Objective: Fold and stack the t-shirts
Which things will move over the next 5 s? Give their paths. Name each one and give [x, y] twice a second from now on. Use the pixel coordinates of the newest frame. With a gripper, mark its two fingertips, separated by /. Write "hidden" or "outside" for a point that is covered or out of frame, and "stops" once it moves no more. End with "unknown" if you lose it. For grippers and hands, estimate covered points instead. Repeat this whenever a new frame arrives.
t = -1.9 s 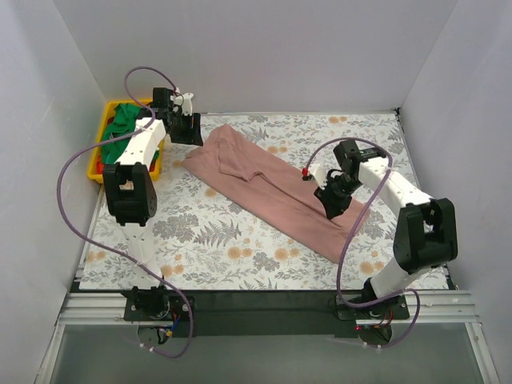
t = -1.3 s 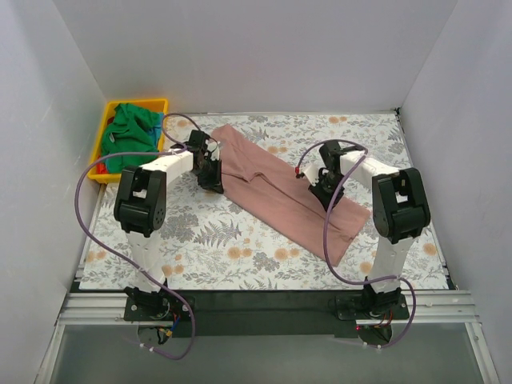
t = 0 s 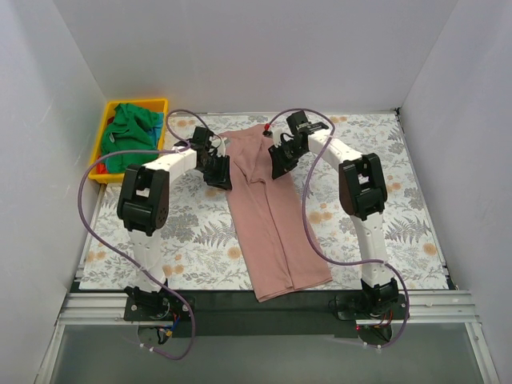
pink t-shirt: [269, 214] [269, 199] [269, 190] stops
robot's left gripper: [227, 188]/[232, 188] [233, 165]/[237, 165] [218, 168]/[231, 168] [222, 204]/[231, 206] [218, 205]/[226, 211] [233, 248]/[234, 263] [245, 255]/[243, 271] [246, 256]/[245, 270] [246, 260]/[246, 262] [243, 268]/[243, 270] [238, 241]/[238, 243]
robot's right gripper: [273, 178]/[275, 176] [286, 163]/[290, 162] [294, 153]/[303, 149] [290, 179]/[293, 178] [290, 176]/[296, 173] [309, 247]/[309, 234] [311, 259]/[308, 245] [311, 264]/[307, 252] [308, 256]/[308, 256] [309, 258]/[309, 258] [306, 239]/[306, 239]

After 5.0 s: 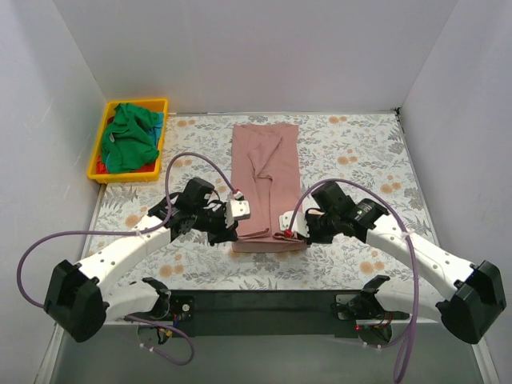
pink t-shirt: [267, 189] [268, 182] [267, 178] [266, 178] [266, 178] [266, 178] [265, 178] [262, 201] [261, 215] [262, 223] [264, 237]
robot's left gripper: [238, 238]/[238, 240] [236, 196]/[237, 198] [235, 178]/[237, 184] [225, 183]/[230, 193] [235, 222]/[239, 237] [239, 223]/[240, 228] [239, 219]/[239, 221] [233, 242]/[233, 244] [226, 221]/[226, 223] [227, 201]/[228, 202] [228, 237]/[229, 241]
robot's right gripper: [306, 237]/[306, 237] [300, 196]/[300, 196] [298, 184]/[298, 176] [304, 181]/[305, 174] [299, 229]/[298, 219] [298, 222]/[298, 221] [300, 217]/[300, 217] [305, 231]/[305, 231] [300, 219]/[300, 219] [290, 200]/[290, 200] [298, 230]/[298, 225]

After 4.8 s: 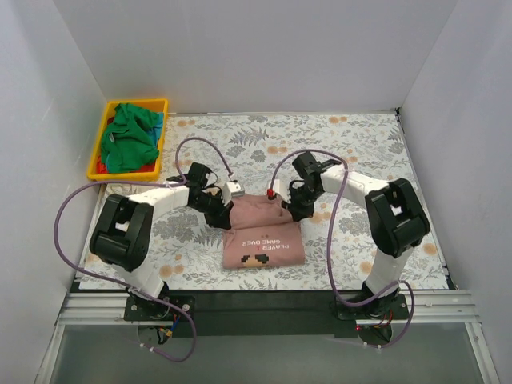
pink t-shirt: [263, 232] [265, 244] [265, 244] [265, 244] [265, 242] [262, 234] stops
robot's left gripper: [230, 226]/[230, 228] [238, 218]/[240, 228] [258, 221]/[261, 232] [262, 228]/[262, 229] [262, 216]/[262, 218] [261, 197]/[261, 199] [259, 204]/[259, 206] [252, 186]/[255, 197] [228, 197]/[236, 201] [225, 207]/[233, 208] [225, 209]/[233, 210]
robot's right gripper: [295, 220]/[295, 220] [284, 198]/[285, 196] [268, 203]/[268, 203] [262, 216]/[262, 216] [262, 220]/[262, 220] [263, 221]/[263, 221] [270, 210]/[272, 208] [297, 184]/[303, 180] [295, 209]/[300, 209] [289, 212]/[294, 211] [293, 219]/[298, 219]

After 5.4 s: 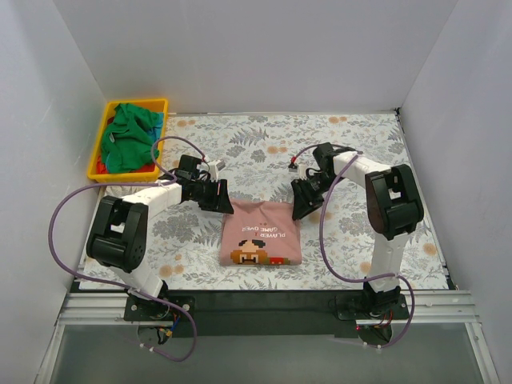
pink t-shirt: [261, 233] [261, 233] [263, 227] [263, 226] [263, 224] [262, 212] [262, 210] [262, 210] [262, 210] [264, 207] [267, 204]
robot's left gripper: [225, 211]/[234, 212] [228, 212]/[232, 212] [224, 209]/[225, 209] [222, 209]/[225, 209] [226, 192]/[230, 192] [229, 187]/[233, 186] [248, 225]/[254, 224] [243, 233]/[248, 227] [242, 185]/[247, 184] [245, 188]/[251, 183] [210, 155]/[228, 152]
robot's right gripper: [292, 219]/[298, 217] [291, 216]/[292, 216] [297, 202]/[297, 202] [297, 199]/[301, 198] [286, 187]/[287, 186] [281, 180]/[288, 178] [272, 219]/[277, 217] [282, 233]/[285, 235] [280, 181]/[283, 179] [278, 184]/[281, 185] [288, 150]/[306, 147]

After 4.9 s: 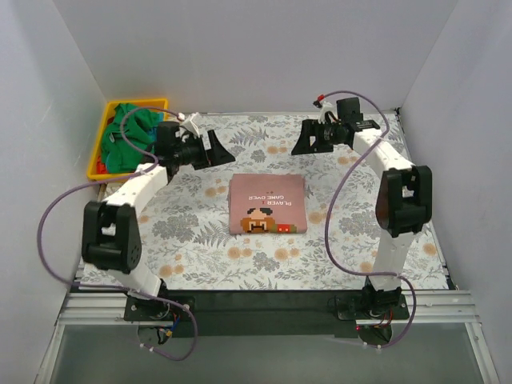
pink t-shirt: [267, 204] [266, 203] [266, 201] [299, 191] [333, 182] [367, 172] [372, 168] [371, 164] [371, 147] [372, 137] [372, 137]
robot's left gripper: [218, 162]/[234, 158] [173, 162]/[197, 157] [170, 175]/[194, 168] stops
robot's right gripper: [291, 153]/[306, 152] [258, 206]/[278, 193] [257, 210]/[277, 199] [328, 182]/[349, 177] [360, 176]/[383, 172] [370, 163]/[395, 159] [356, 205]/[381, 204] [355, 190]/[380, 191] [355, 172]/[378, 172] [355, 160]/[378, 160] [356, 159]/[379, 157]

